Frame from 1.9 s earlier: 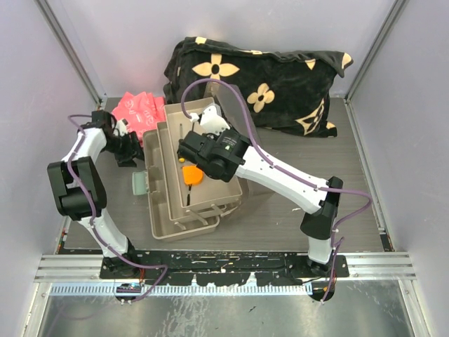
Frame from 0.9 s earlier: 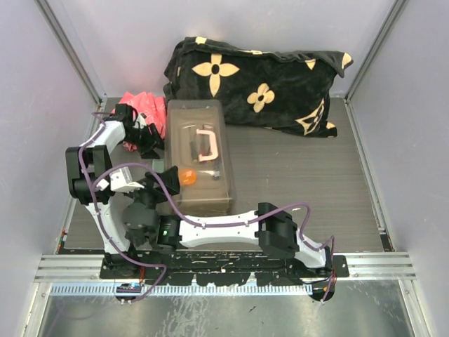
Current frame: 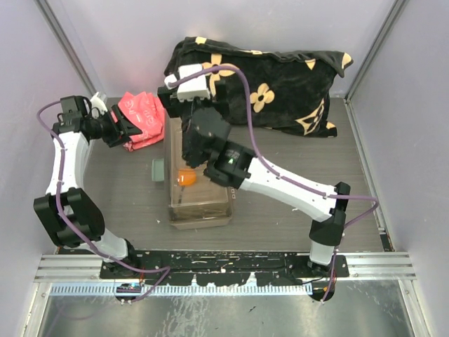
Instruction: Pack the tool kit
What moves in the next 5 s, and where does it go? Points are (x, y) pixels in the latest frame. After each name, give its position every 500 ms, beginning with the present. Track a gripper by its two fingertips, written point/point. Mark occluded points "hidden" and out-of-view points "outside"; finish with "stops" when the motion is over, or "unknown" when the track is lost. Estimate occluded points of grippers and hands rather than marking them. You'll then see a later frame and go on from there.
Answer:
robot's left gripper: (131, 139)/(141, 131) (138, 161)/(148, 154) (143, 170)/(152, 163) (145, 167)/(154, 159) (156, 172)/(161, 163) (162, 174)/(165, 167) (164, 172)/(163, 168) (157, 162)/(154, 157) (140, 153)/(144, 148) (126, 153)/(141, 147) (129, 166)/(145, 159)
robot's right gripper: (182, 87)/(217, 83) (190, 111)/(212, 105) (189, 139)/(210, 133) (179, 152)/(199, 145) (180, 152)/(201, 145) (180, 152)/(200, 145) (179, 151)/(199, 144) (179, 151)/(200, 144) (178, 150)/(198, 143) (188, 139)/(205, 135) (194, 128)/(209, 125)

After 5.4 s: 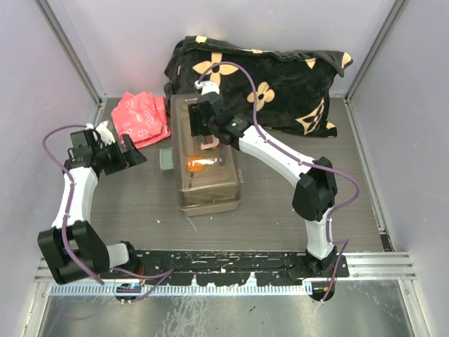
translucent brown toolbox: (206, 154) (206, 154) (206, 154) (206, 154) (207, 154) (208, 154) (208, 154) (208, 154) (212, 153) (214, 152) (218, 154)
robot's left gripper: (125, 165)/(144, 158) (129, 136)/(146, 133) (150, 155)/(157, 143) (168, 160)/(172, 147) (173, 157)/(171, 144) (172, 159)/(168, 147) (171, 158)/(170, 148) (171, 162)/(172, 152) (178, 160)/(178, 148) (179, 153)/(178, 143) (166, 144)/(179, 143)
robot's right gripper: (194, 127)/(210, 124) (194, 128)/(210, 124) (194, 128)/(210, 124) (194, 128)/(210, 124) (195, 129)/(211, 125) (195, 129)/(211, 124) (196, 129)/(212, 124) (196, 129)/(212, 124) (198, 128)/(214, 124) (202, 126)/(218, 122) (197, 130)/(220, 124)

